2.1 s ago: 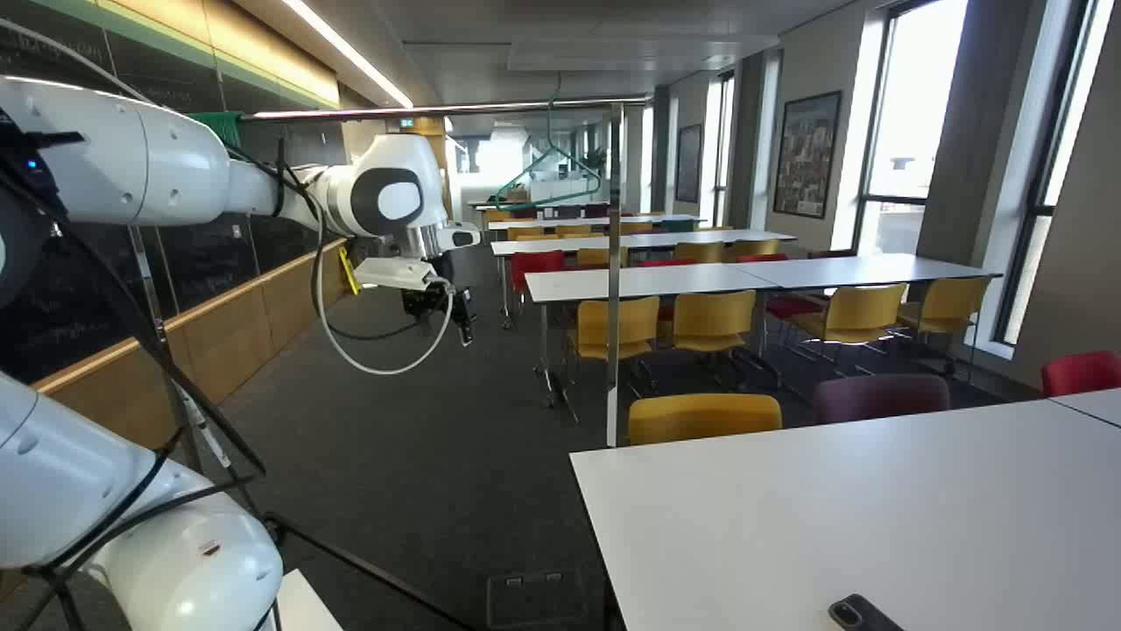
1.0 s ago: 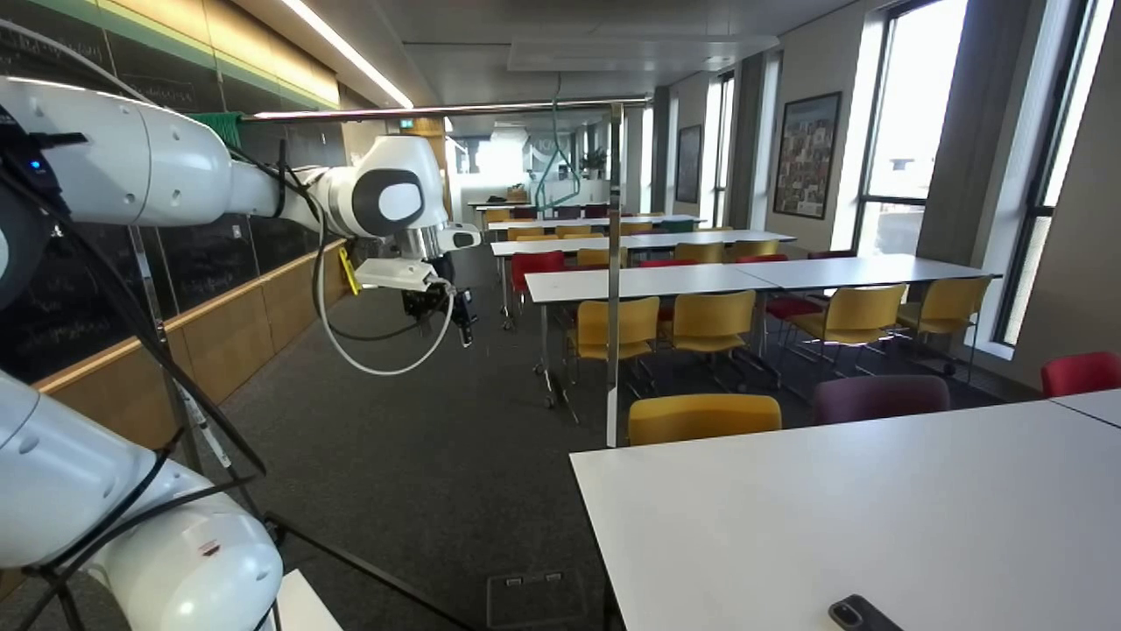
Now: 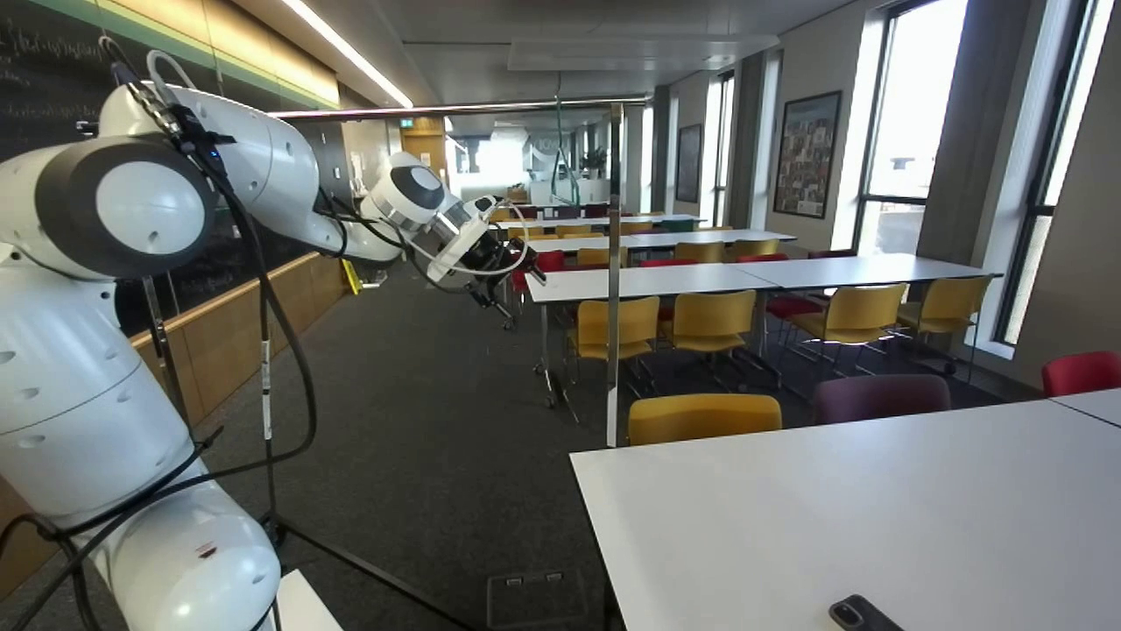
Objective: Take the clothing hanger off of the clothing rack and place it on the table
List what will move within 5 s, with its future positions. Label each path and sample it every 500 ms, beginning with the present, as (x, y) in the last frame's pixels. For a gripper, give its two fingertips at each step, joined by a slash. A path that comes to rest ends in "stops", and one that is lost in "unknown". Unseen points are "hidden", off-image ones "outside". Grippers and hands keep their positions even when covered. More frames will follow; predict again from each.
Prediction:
gripper: (546, 284)/(515, 313) (551, 244)/(526, 273) (550, 241)/(525, 269) (553, 230)/(531, 262) (551, 186)/(539, 224) (537, 161)/(531, 199) (541, 168)/(535, 207) (556, 180)/(554, 218) (553, 172)/(554, 207) (554, 174)/(555, 208) (560, 186)/(559, 202)

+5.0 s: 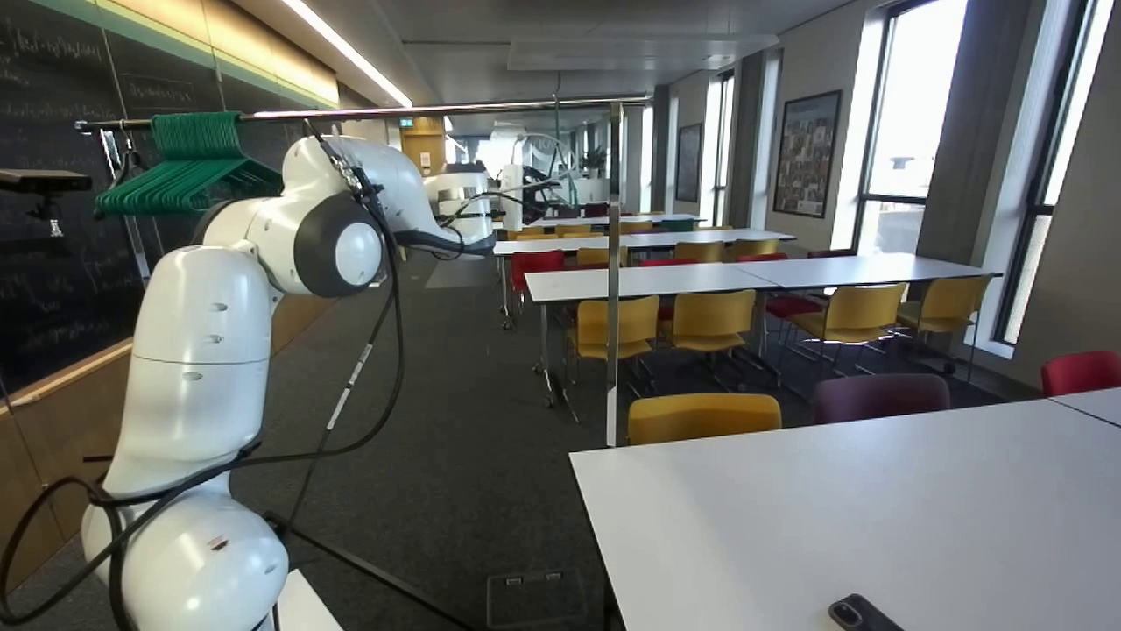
green plastic hanger: (559, 170) (557, 170) (560, 170) (558, 167) (554, 157) (552, 158) (550, 182) (557, 231) (569, 297) (576, 330) (603, 336)
gripper: (560, 186)/(559, 202) (560, 193)/(560, 197) (560, 193)/(560, 197) (559, 189)/(558, 192) (554, 172)/(553, 175) (549, 185)/(548, 188) (543, 202)/(542, 206) (550, 254)/(547, 256) (560, 309)/(557, 311) (553, 341)/(549, 341) (571, 354)/(567, 355)

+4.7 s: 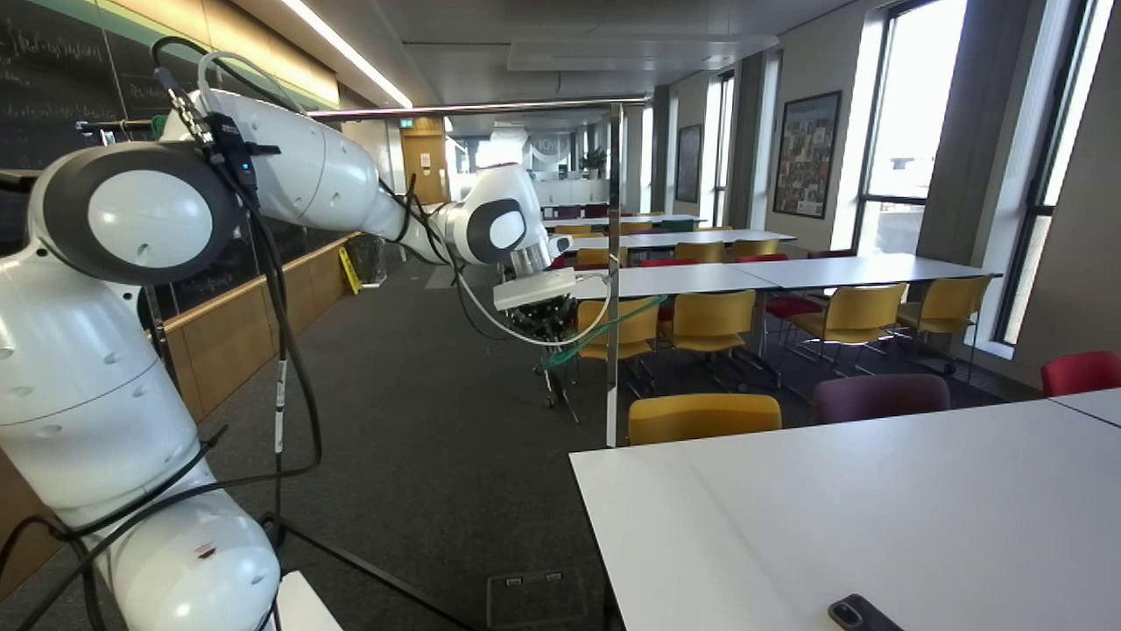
green plastic hanger: (590, 333) (615, 338) (618, 354) (619, 371) (630, 406) (650, 458) (669, 493) (681, 507) (687, 520) (688, 535) (677, 534)
gripper: (560, 350)/(556, 350) (577, 356)/(573, 357) (576, 356)/(572, 357) (576, 369)/(571, 370) (596, 416)/(592, 416) (616, 460)/(612, 460) (636, 488)/(632, 487) (644, 510)/(639, 510) (653, 520)/(649, 520) (659, 539)/(654, 538) (653, 537)/(649, 537)

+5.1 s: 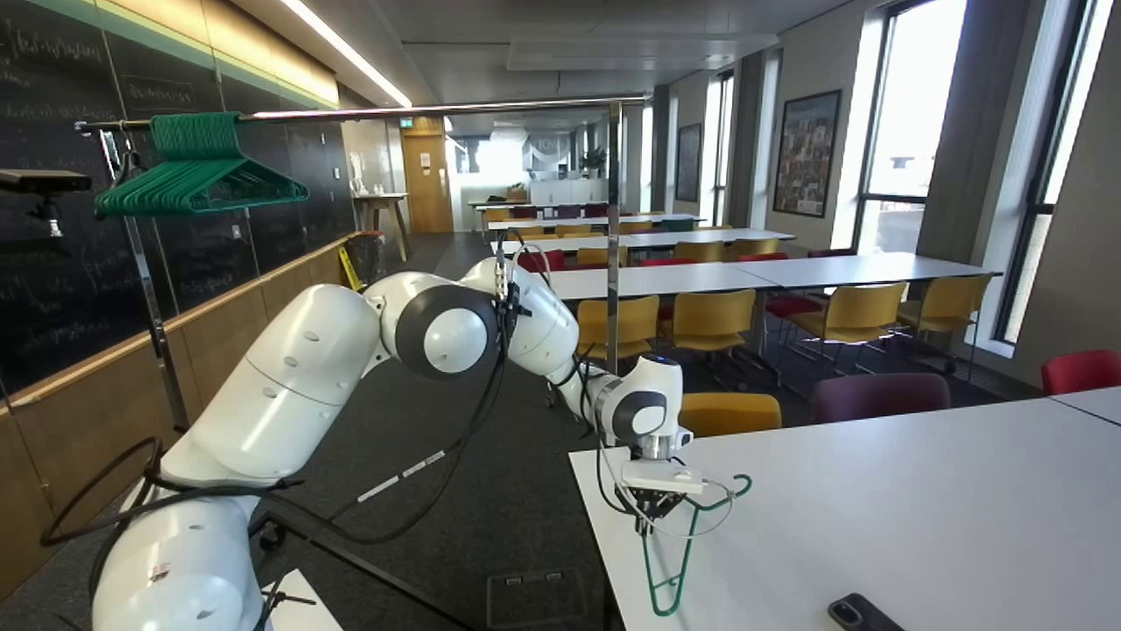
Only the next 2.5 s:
green plastic hanger: (673, 533) (653, 544) (653, 554) stops
gripper: (646, 534)/(642, 534) (625, 531)/(617, 529) (638, 530)/(607, 523) (647, 470)/(604, 464) (617, 409)/(575, 403) (590, 387)/(552, 380)

